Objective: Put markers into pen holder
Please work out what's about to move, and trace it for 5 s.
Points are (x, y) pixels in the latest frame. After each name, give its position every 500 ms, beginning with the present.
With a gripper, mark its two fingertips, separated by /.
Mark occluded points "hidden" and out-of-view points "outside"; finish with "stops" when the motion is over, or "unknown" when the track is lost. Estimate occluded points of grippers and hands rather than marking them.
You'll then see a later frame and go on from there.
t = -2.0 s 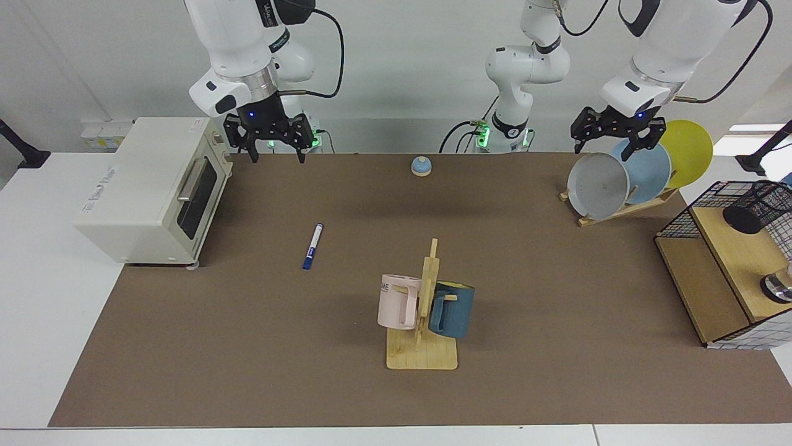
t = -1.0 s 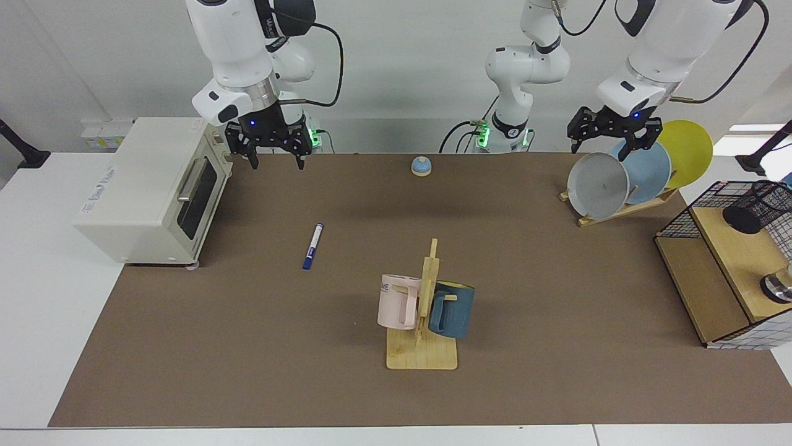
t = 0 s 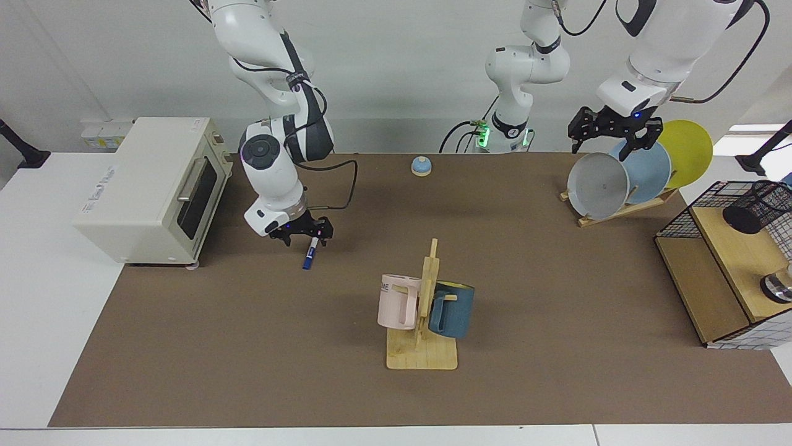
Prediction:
white marker with blue cap: (312, 247) (312, 247) (312, 247) (312, 247) (311, 247) (310, 247) (310, 247) (306, 234) (297, 198) (301, 167) (341, 160)
robot's right gripper: (291, 244)/(324, 244) (294, 247)/(325, 247) (294, 248)/(322, 249) (300, 251)/(319, 253) (307, 252)/(314, 253) (304, 254)/(314, 255) (307, 254)/(314, 255) (302, 250)/(307, 251) (294, 203)/(300, 204) (297, 171)/(303, 172) (335, 164)/(340, 167)

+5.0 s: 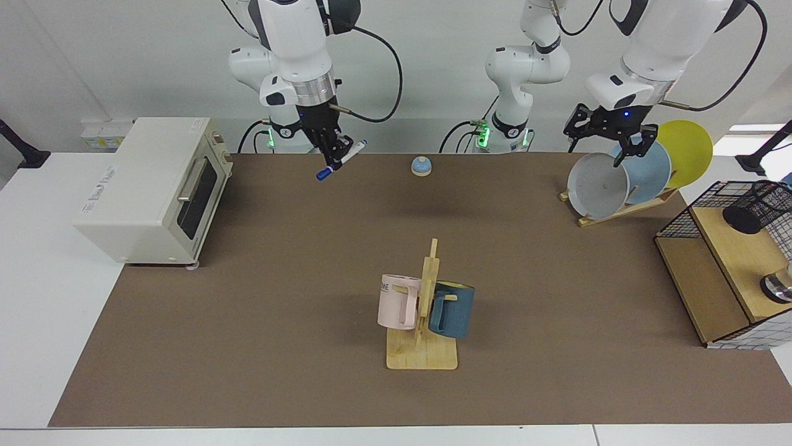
white marker with blue cap: (342, 160) (393, 159) (417, 172) (418, 177) (419, 178) (419, 179) (418, 181) (422, 183) (455, 186) (530, 184) (623, 176)
robot's left gripper: (572, 151)/(614, 164) (553, 143)/(586, 170) (490, 152)/(512, 178) (431, 161)/(445, 185) (430, 171)/(438, 184) (431, 174)/(434, 180) (430, 174)/(434, 180) (434, 175)/(437, 181) (465, 176)/(469, 181) (542, 172)/(547, 176) (653, 155)/(661, 160)
robot's right gripper: (336, 164)/(340, 167) (383, 161)/(386, 165) (406, 174)/(408, 178) (409, 179)/(410, 183) (409, 180)/(410, 184) (408, 181)/(409, 185) (408, 180)/(410, 187) (382, 173)/(393, 197) (306, 180)/(339, 190) (274, 178)/(314, 178) (248, 178)/(289, 178)

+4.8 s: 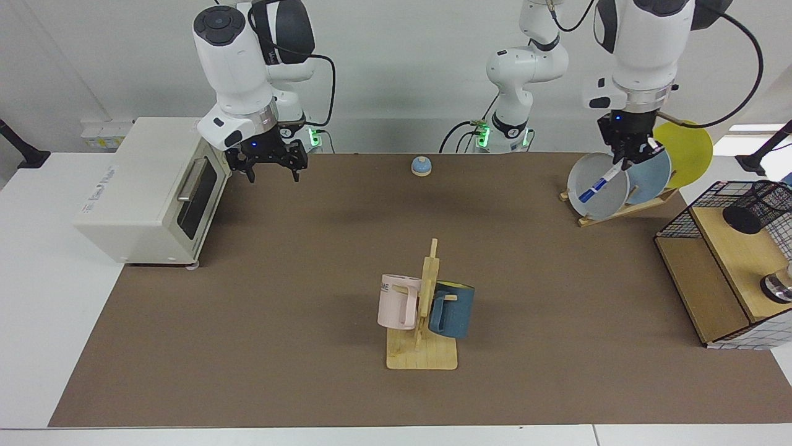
white marker with blue cap: (601, 181) (664, 168) (733, 165) hidden hidden hidden hidden hidden hidden hidden (786, 192)
robot's left gripper: (620, 163)/(626, 168) (686, 147)/(693, 151) (764, 142)/(772, 148) outside outside outside outside outside outside outside outside
robot's right gripper: (255, 180)/(296, 179) (242, 173)/(283, 174) (232, 168)/(275, 169) (230, 172)/(274, 173) (227, 172)/(270, 175) (230, 171)/(271, 176) (237, 171)/(278, 175) stops

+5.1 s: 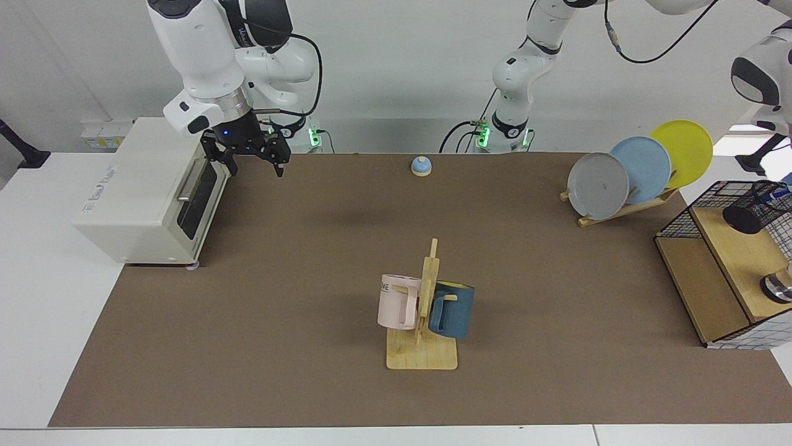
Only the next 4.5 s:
white marker with blue cap: (785, 191) (776, 191) (771, 195) (761, 205) stops
robot's left gripper: outside outside outside outside outside (780, 143)/outside (697, 145)/(741, 168) (636, 150)/(682, 162) (597, 157)/(642, 162) (593, 157)/(637, 162)

